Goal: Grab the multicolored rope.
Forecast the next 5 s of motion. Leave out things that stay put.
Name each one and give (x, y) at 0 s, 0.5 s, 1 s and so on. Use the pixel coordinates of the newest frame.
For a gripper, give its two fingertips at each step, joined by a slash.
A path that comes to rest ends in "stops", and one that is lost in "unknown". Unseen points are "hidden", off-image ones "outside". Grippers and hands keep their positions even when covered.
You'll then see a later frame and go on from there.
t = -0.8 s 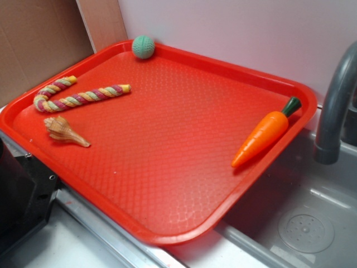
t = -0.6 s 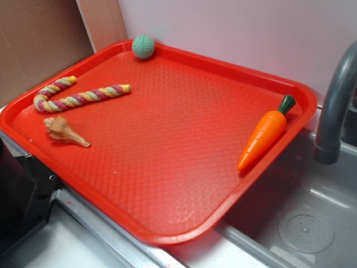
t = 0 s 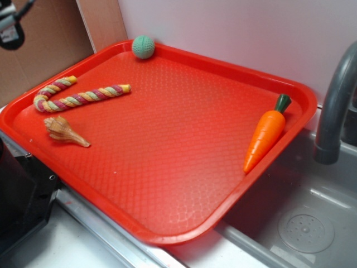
robot's right gripper: (11, 25)/(21, 43) (51, 56)/(52, 78) (84, 86)/(90, 105) (89, 100)/(95, 116) (63, 47)/(66, 54) outside (50, 14)/(54, 23) (62, 59)/(66, 75) (69, 99)/(71, 116) (70, 102)/(71, 112) (69, 103)/(70, 111)

